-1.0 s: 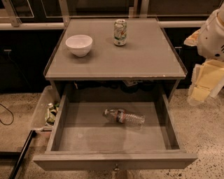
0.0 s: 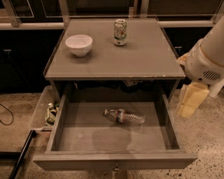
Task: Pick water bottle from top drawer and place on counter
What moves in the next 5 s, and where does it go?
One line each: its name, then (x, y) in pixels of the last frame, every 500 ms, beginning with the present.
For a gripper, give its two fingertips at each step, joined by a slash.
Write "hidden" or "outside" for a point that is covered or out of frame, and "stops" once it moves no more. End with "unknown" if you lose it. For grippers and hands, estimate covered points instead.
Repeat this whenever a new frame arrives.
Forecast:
robot gripper with yellow fingers: (183, 116)/(177, 61) (171, 128)/(166, 77) (158, 139)/(155, 93) (154, 140)/(154, 95) (145, 141)/(148, 98) (134, 141)/(138, 101) (125, 140)/(132, 102) (123, 133)/(129, 107) (121, 127)/(126, 112) (123, 127)/(127, 112) (124, 127)/(127, 112)

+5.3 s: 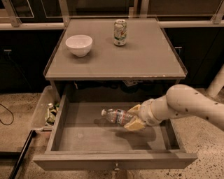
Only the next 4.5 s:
clear plastic water bottle: (123, 117) (129, 100) (141, 79) (147, 70) (148, 65) (144, 56) (135, 48) (134, 48) (134, 48) (133, 53)
robot gripper with yellow fingers: (125, 127)/(128, 112) (132, 109)/(135, 93) (144, 89)/(147, 72) (149, 80)/(153, 63) (151, 75)/(155, 58) (146, 65)/(149, 49) (138, 58)/(141, 42) (136, 57)/(139, 42) (136, 57)/(139, 42) (134, 61)/(137, 44)

